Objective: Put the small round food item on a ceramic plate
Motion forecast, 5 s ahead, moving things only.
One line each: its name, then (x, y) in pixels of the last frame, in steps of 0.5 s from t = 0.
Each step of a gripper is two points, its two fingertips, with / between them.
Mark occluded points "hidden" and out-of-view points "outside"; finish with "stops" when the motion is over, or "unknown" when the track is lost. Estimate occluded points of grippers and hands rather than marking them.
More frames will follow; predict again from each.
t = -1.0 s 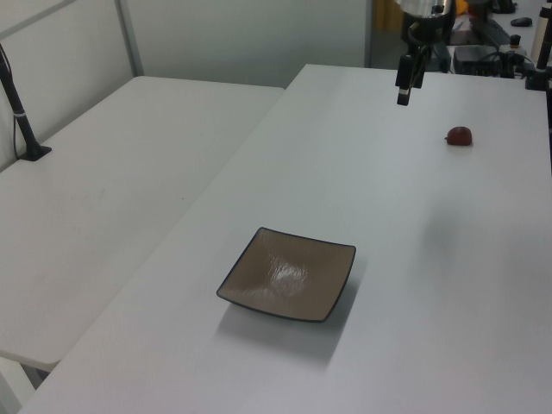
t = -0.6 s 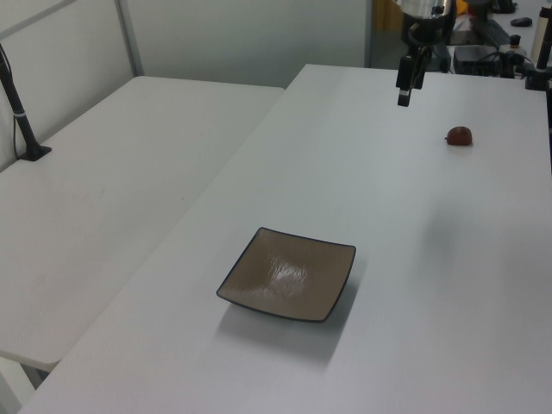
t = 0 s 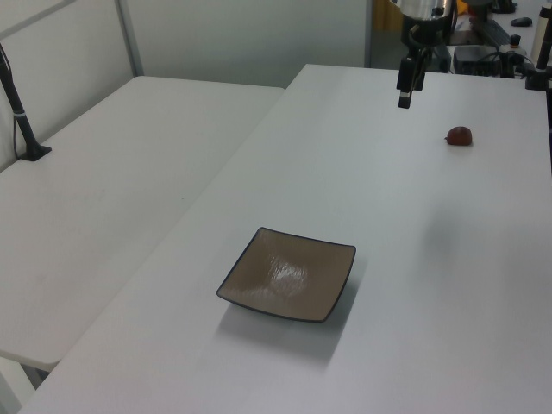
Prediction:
small reddish-brown food item: (459, 136) (459, 136) (459, 136) (459, 136) (459, 136) (459, 136) (459, 136) (455, 129) (427, 129) (396, 154) (365, 172)
gripper: (416, 92)/(404, 108) (421, 82)/(407, 98) (443, 73)/(430, 90) (458, 72)/(456, 90) (465, 84)/(465, 103) (465, 110)/(464, 129) (466, 131)/(467, 142) (464, 130)/(464, 136) (435, 127)/(434, 133) (406, 157)/(402, 163) (375, 174)/(368, 178)

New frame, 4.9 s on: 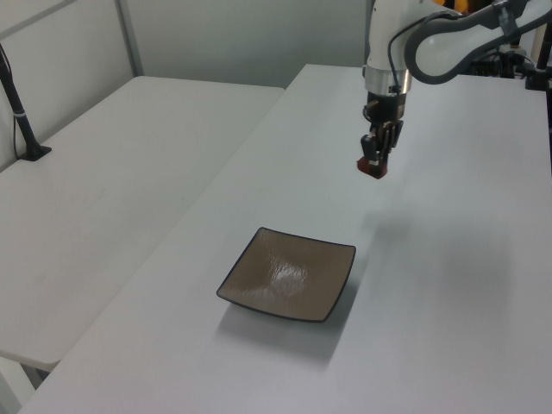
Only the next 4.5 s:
small reddish-brown food item: (373, 167) (337, 189) (302, 232) (289, 271) (287, 279) stops
gripper: (381, 171)/(375, 175) (347, 195)/(338, 198) (308, 235)/(297, 237) (308, 278)/(291, 282) (310, 261)/(274, 267) (359, 205)/(343, 225) (399, 182)/(395, 210) (420, 120)/(409, 142) (426, 112)/(413, 129) (424, 117)/(412, 134)

